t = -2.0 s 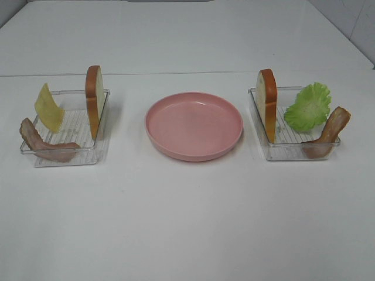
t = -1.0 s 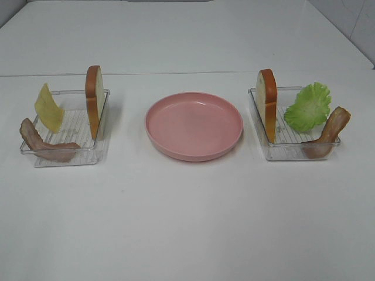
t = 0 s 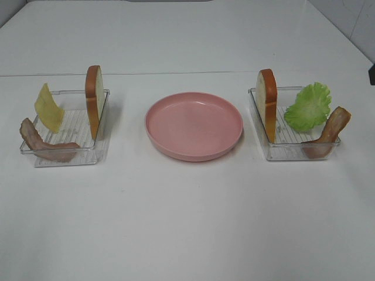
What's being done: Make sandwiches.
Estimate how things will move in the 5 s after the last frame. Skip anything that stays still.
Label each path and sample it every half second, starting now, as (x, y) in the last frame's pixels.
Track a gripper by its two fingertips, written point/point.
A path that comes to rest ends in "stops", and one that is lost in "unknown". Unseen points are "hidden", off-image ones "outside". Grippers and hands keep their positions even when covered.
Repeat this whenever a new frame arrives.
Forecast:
slice of white bread: (266, 105) (266, 105) (266, 105) (266, 105) (268, 107) (273, 100) (257, 66) (200, 64) (167, 90) (169, 113) (175, 107)
right gripper: (371, 85)/(374, 73) (318, 64)/(351, 52) (271, 50)/(327, 39) (256, 84)/(306, 73) (257, 101)/(287, 92) (269, 92)/(282, 85) (253, 55)/(267, 46) (197, 54)/(210, 45) (164, 82)/(176, 74) (165, 105)/(177, 97) (173, 98)/(185, 90)

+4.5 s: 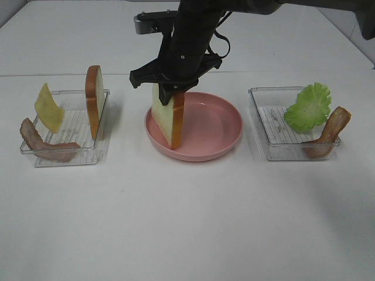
slice of white bread: (168, 114) (174, 108) (179, 106) (182, 115) (194, 119) (195, 125) stops
right gripper: (165, 105)/(176, 97) (172, 99)/(185, 91) (179, 97)/(192, 89) (180, 108)/(199, 99) (185, 106)/(228, 94) (213, 50)/(259, 31) (262, 27)/(313, 11) (293, 40)/(345, 32) (308, 71)/(358, 71) (304, 89)/(346, 90) (305, 101)/(334, 99)

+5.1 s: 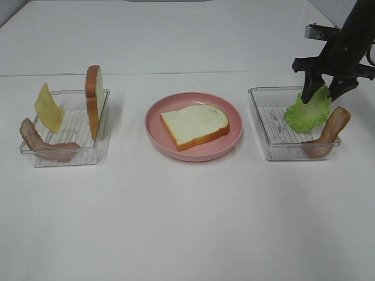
green lettuce leaf: (308, 109) (308, 107) (312, 84) (267, 64) (200, 73) (180, 106) (185, 117) (190, 120) (194, 122) stops
right gripper: (305, 104)/(330, 102) (316, 104)/(320, 101) (315, 79)/(320, 76) (268, 59)/(273, 56) (202, 69)/(206, 65) (179, 101)/(183, 98) (191, 111)/(195, 108) (195, 115)/(202, 110) (182, 105)/(221, 85) (206, 48)/(249, 30) (278, 20)/(329, 10)

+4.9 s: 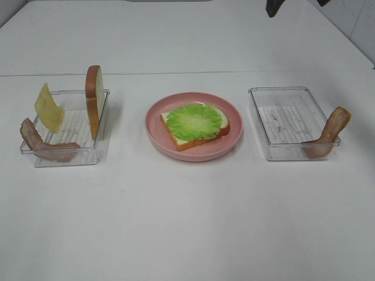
brown bacon strip: (328, 135) (328, 135) (328, 135) (328, 135) (328, 135) (328, 135) (328, 136) (335, 96) (262, 77) (186, 93) (173, 115)
right gripper: (271, 17)/(322, 6) (323, 45)/(374, 42) (318, 114)/(370, 114) (314, 117)/(365, 118) (311, 120)/(360, 122) (318, 122)/(349, 122) (334, 124)/(340, 121) (336, 81)/(342, 77) (265, 60)/(271, 56) (188, 77)/(194, 73) (174, 101)/(180, 98)

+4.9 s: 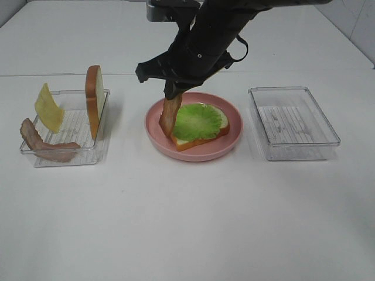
brown bacon strip: (171, 113) (179, 121) (183, 121) (188, 119) stops
right gripper: (169, 100)/(175, 96) (188, 105)/(193, 102) (195, 107)/(200, 104) (191, 113)/(209, 101) (200, 105)/(235, 78) (242, 85)/(291, 49) (291, 77)/(347, 39) (319, 80)/(374, 42) outside outside outside

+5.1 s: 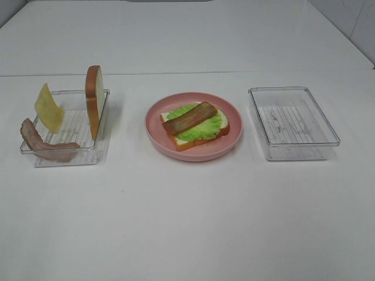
left gripper: outside outside outside outside outside outside outside outside outside (7, 117)/(0, 123) (29, 117)/(0, 124)

